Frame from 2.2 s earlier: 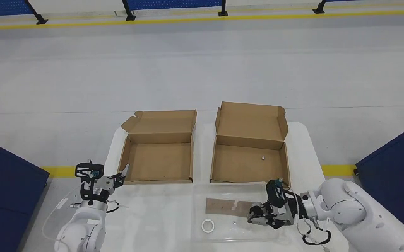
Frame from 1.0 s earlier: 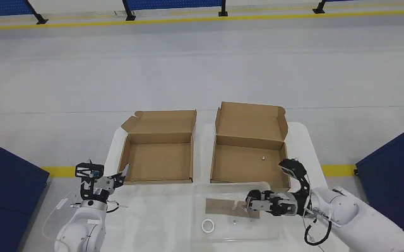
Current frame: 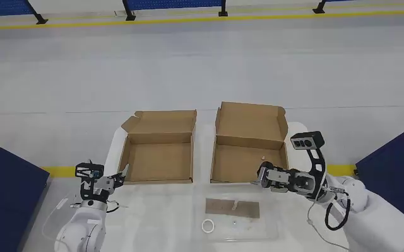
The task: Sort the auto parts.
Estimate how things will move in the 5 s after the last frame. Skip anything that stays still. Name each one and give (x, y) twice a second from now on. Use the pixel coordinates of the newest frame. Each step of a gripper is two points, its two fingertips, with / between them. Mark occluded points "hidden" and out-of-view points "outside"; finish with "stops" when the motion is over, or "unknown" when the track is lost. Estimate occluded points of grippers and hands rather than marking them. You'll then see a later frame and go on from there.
L-shaped metal bracket: (255, 183) (255, 175) (254, 168) (249, 160) (248, 153) (250, 145) (251, 140) (251, 138) (255, 134) stops
robot's right gripper: (264, 173)/(260, 173) (258, 170)/(255, 169) (265, 156)/(260, 155) (260, 154)/(255, 154) (257, 137)/(253, 137) (261, 124)/(257, 127) (260, 121)/(255, 124) (260, 121)/(255, 124) (267, 119)/(262, 120) (265, 121)/(261, 122) (265, 123)/(261, 122)

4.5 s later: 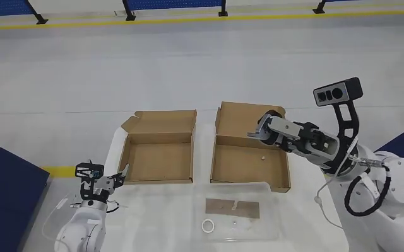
L-shaped metal bracket: (254, 135) (254, 134) (256, 140) (259, 143) (266, 140) (272, 137) (280, 144) (288, 139) (281, 146) (271, 155) (271, 152)
robot's right gripper: (265, 121)/(261, 122) (265, 123)/(261, 122) (265, 128)/(262, 127) (272, 129)/(266, 130) (272, 129)/(266, 130) (278, 123)/(274, 124) (288, 134)/(285, 134) (290, 131)/(291, 131) (286, 138)/(288, 138) (269, 152)/(272, 152) (268, 152)/(271, 152)

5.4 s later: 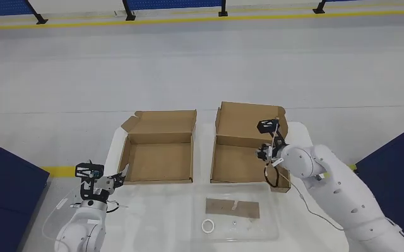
robot's right gripper: (257, 151)/(260, 151) (250, 152)/(253, 151) (254, 157)/(256, 157) (252, 163)/(255, 162) (250, 162)/(253, 162) (249, 161)/(252, 161) (247, 161)/(253, 160) (240, 157)/(264, 155) (237, 154)/(269, 152) (234, 164)/(263, 150) (230, 168)/(257, 150)

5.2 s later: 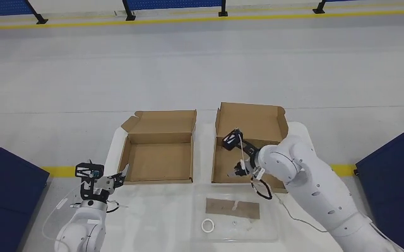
robot's right gripper: (227, 176)/(252, 152) (224, 187)/(245, 159) (224, 210)/(236, 175) (224, 224)/(232, 186) (225, 228)/(232, 190) (228, 229)/(235, 190) (230, 234)/(235, 196) (231, 237)/(236, 200) (234, 228)/(236, 214) (233, 229)/(235, 217) (233, 223)/(233, 223)

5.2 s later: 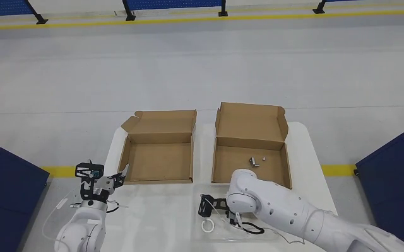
small silver flange nut: hidden hidden (223, 217) (222, 217) (220, 217) (218, 217) (263, 209) (299, 205) (311, 198) (312, 183) (301, 170)
robot's right gripper: (232, 219)/(232, 218) (232, 216)/(232, 215) (225, 214)/(225, 213) (222, 220)/(222, 219) (219, 214)/(219, 214) (219, 215)/(219, 214) (242, 208)/(241, 208) (307, 203)/(305, 203) (312, 199)/(310, 200) (312, 178)/(310, 179) (300, 167)/(298, 168)

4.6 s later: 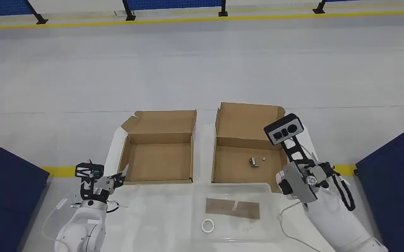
small silver flange nut: (311, 180) (298, 167) (308, 168) (319, 169) (324, 170) (327, 171) (306, 176) (271, 178) (262, 166) (254, 162) (256, 148)
robot's right gripper: (312, 178)/(310, 179) (299, 165)/(297, 166) (331, 165)/(329, 166) (319, 167)/(317, 168) (322, 168)/(320, 169) (327, 169)/(326, 170) (319, 168)/(317, 169) (289, 175)/(288, 176) (263, 164)/(263, 165) (256, 161)/(256, 161) (256, 147)/(257, 147)

